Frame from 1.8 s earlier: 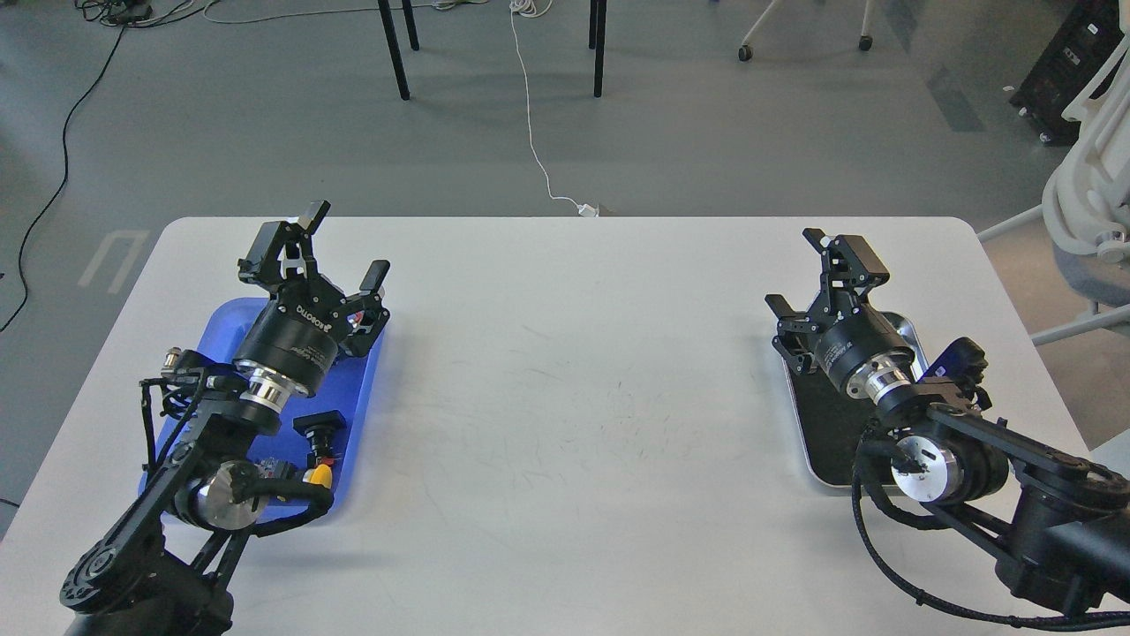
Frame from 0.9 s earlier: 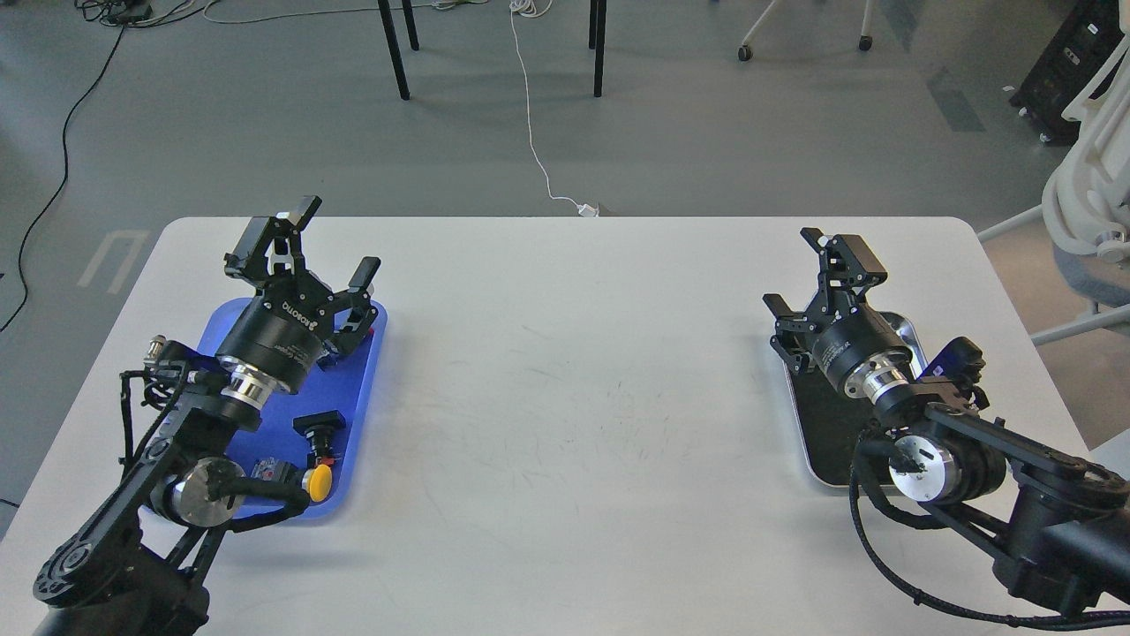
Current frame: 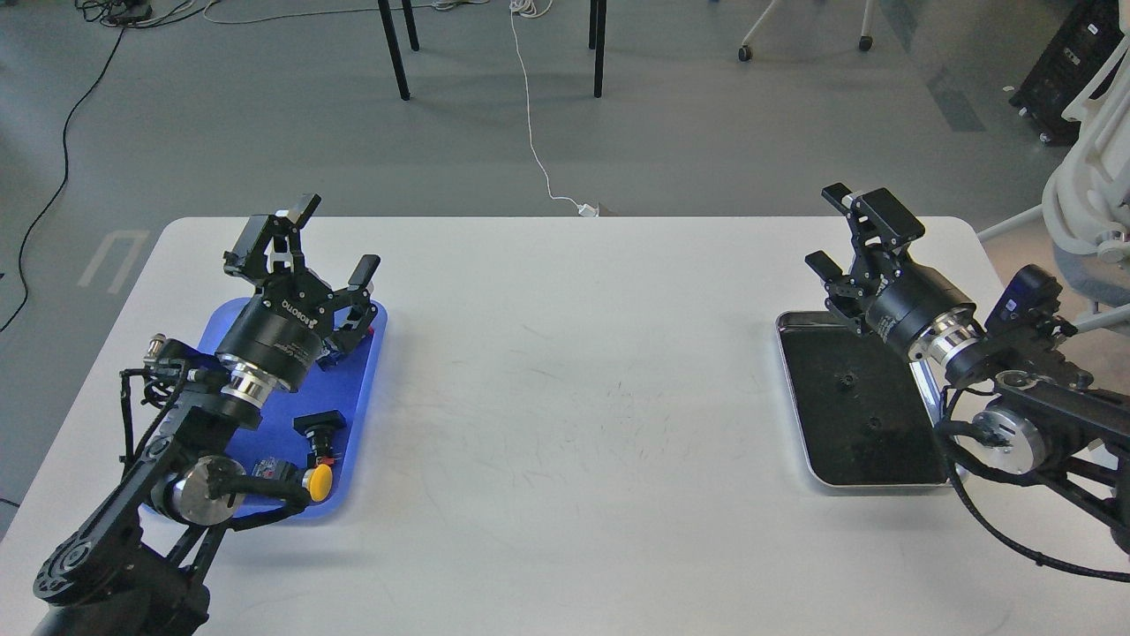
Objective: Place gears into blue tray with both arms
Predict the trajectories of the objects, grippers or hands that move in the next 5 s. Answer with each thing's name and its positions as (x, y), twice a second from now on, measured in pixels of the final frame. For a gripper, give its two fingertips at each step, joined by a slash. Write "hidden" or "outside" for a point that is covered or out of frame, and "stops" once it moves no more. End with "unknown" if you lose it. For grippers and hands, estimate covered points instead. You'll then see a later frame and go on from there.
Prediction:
robot's left gripper: (313, 201)/(370, 255) (315, 197)/(373, 252) (311, 196)/(371, 251) (309, 197)/(369, 252) (303, 196)/(363, 250) (298, 194)/(358, 249) (298, 194)/(358, 248) (297, 191)/(357, 246) (293, 190)/(353, 245) (278, 185)/(339, 240) (268, 183)/(330, 239)
robot's right gripper: (829, 192)/(807, 254) (813, 207)/(849, 226) (833, 322)/(883, 291) (876, 409)/(916, 369) (859, 427)/(885, 396) (850, 439)/(876, 409) (859, 439)/(874, 421) (865, 438)/(873, 429) (827, 358)/(836, 350) (638, 353)/(646, 344) (602, 372)/(610, 364)

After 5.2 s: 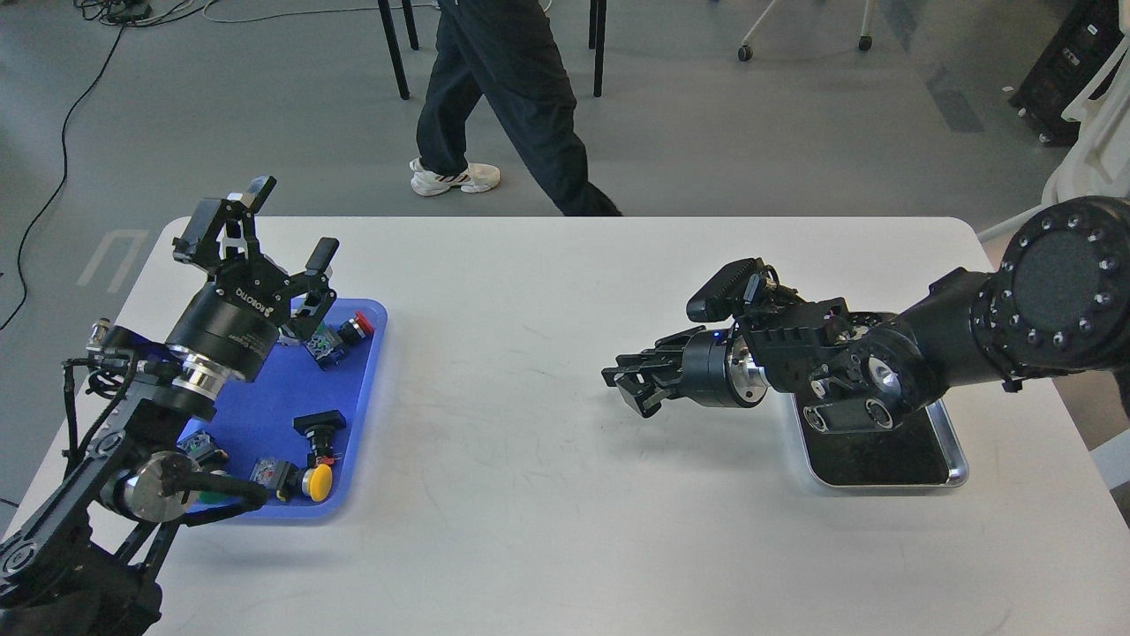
robot's left gripper: (268, 182)/(329, 238) (270, 188)/(331, 244) (270, 191)/(331, 246) (268, 191)/(329, 246) (266, 180)/(325, 237) (266, 170)/(327, 227) (307, 165)/(366, 224) (519, 159)/(527, 208) (698, 377)/(656, 333) (674, 418)/(649, 357) (646, 438)/(624, 387)
robot's right gripper: (610, 380)/(619, 371) (616, 415)/(626, 406) (606, 419)/(625, 404) (594, 417)/(638, 384) (598, 239)/(637, 260) (814, 132)/(785, 200) (859, 158)/(804, 224) (852, 197)/(794, 258) (870, 244)/(813, 302) (888, 266)/(831, 322) (890, 263)/(833, 319)

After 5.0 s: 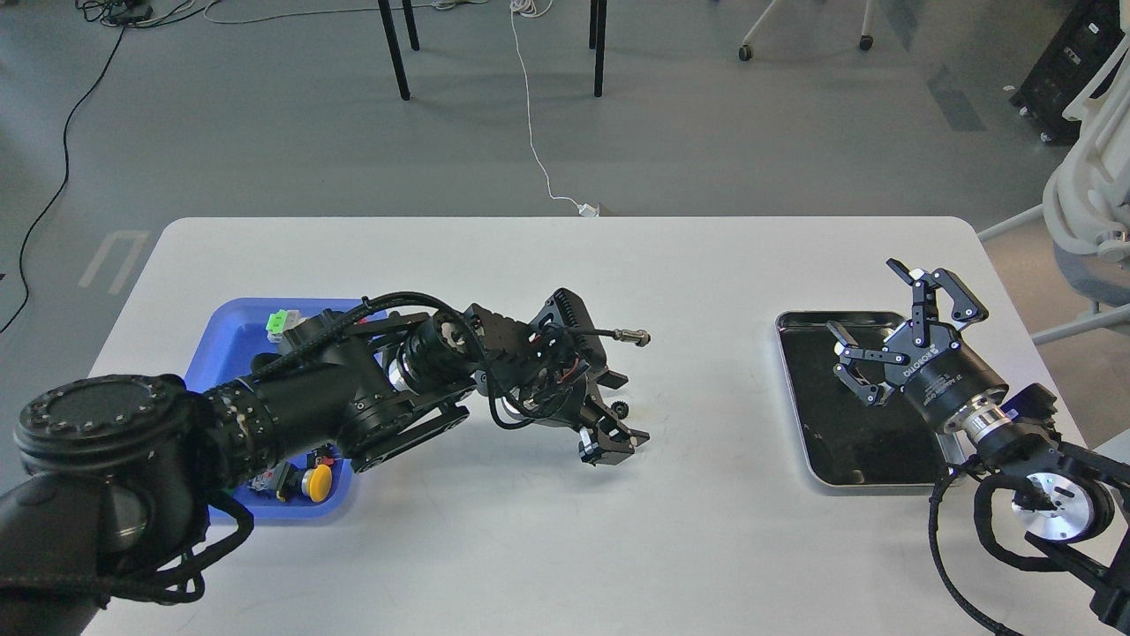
small black gear: (620, 410) (620, 410) (620, 410) (620, 410) (564, 373) (493, 326) (318, 320) (236, 373) (251, 384) stops
robot's left gripper: (646, 439)/(624, 387) (621, 420)/(600, 377) (620, 425)/(604, 392) (618, 419)/(610, 403) (621, 412)/(616, 401) (615, 358)/(608, 347) (329, 317)/(319, 309) (238, 377)/(226, 369) (256, 389)/(239, 378) (253, 371)/(204, 346) (360, 162)/(335, 193)

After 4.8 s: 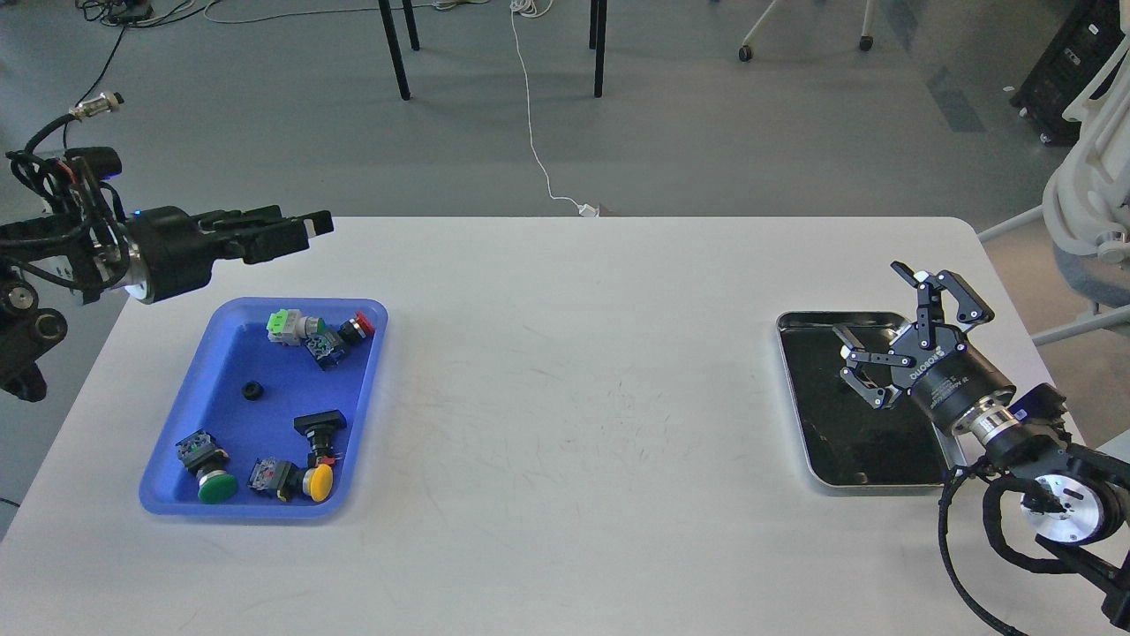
robot's left gripper: (328, 215)/(281, 214) (363, 158)/(378, 214) (311, 149)/(366, 208) (325, 175)/(382, 233) (311, 168)/(374, 224) (315, 165)/(378, 221) (314, 163)/(377, 220) (309, 162)/(373, 218) stops
robot's right gripper: (895, 266)/(839, 323) (890, 252)/(833, 310) (888, 224)/(827, 281) (870, 228)/(810, 285) (863, 199)/(810, 263) (823, 164)/(818, 229) (862, 294)/(918, 282) (847, 367)/(893, 338) (838, 385)/(874, 357) (829, 394)/(860, 370) (833, 389)/(844, 380)

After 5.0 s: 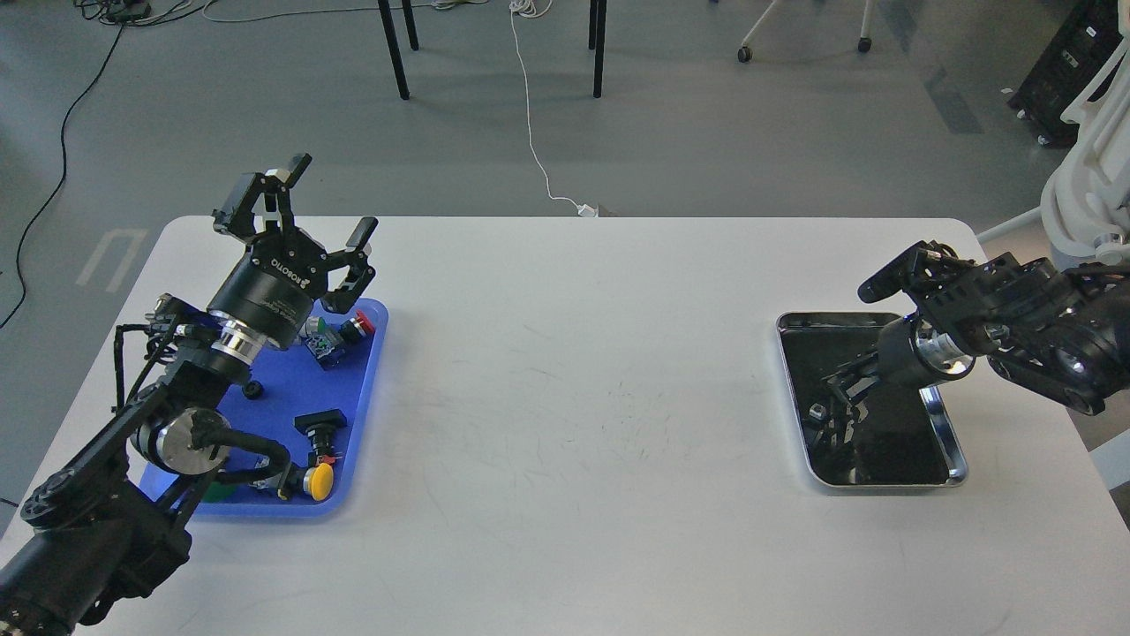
robot's left gripper: (305, 161)/(368, 218) (303, 160)/(366, 217) (298, 158)/(361, 216) (267, 150)/(334, 208) (253, 159)/(320, 216) (252, 158)/(319, 216) (249, 152)/(316, 210) (251, 149)/(319, 207) (356, 153)/(379, 206) (529, 324)/(489, 294) (553, 412)/(526, 353)
robot's right gripper: (834, 389)/(844, 380) (834, 383)/(843, 377) (719, 305)/(728, 298) (584, 400)/(591, 392) (569, 430)/(581, 416) (571, 383)/(614, 351) (706, 182)/(720, 229) (848, 167)/(800, 227) (860, 220)/(805, 276) (866, 249)/(811, 303) (883, 249)/(825, 303)

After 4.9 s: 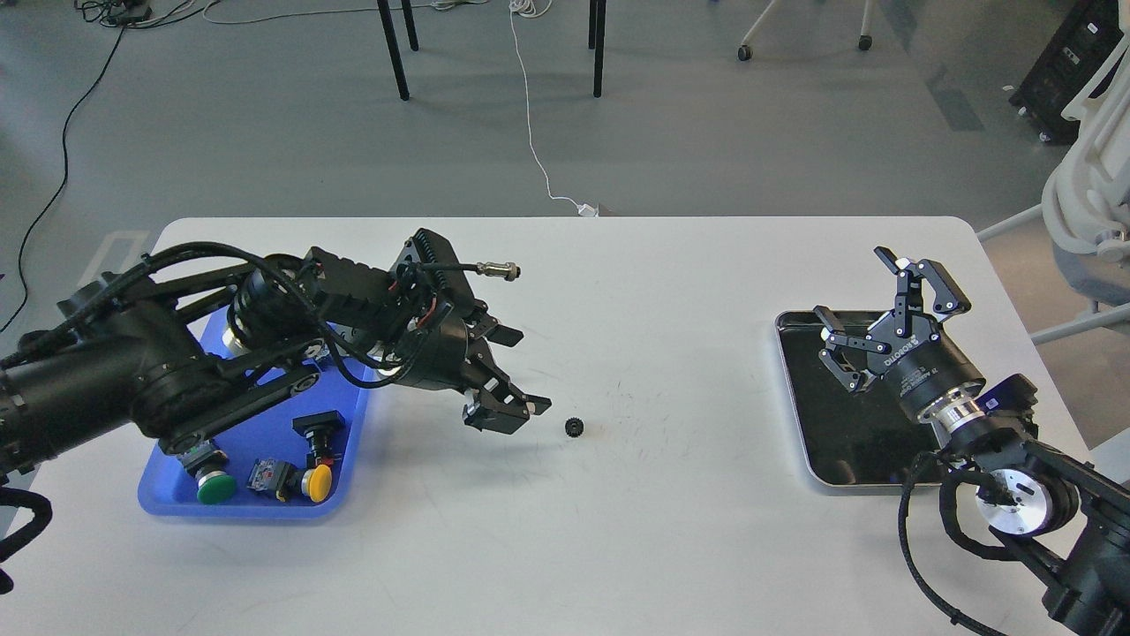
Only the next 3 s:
small black gear: (574, 428) (574, 428) (574, 428) (574, 428) (511, 413) (359, 389) (286, 380)
robot's left gripper: (547, 405)/(520, 346) (587, 454)/(566, 401) (592, 451)/(575, 411) (583, 433)/(579, 423) (535, 382)/(531, 373) (315, 318)/(307, 311) (297, 384)/(289, 377)

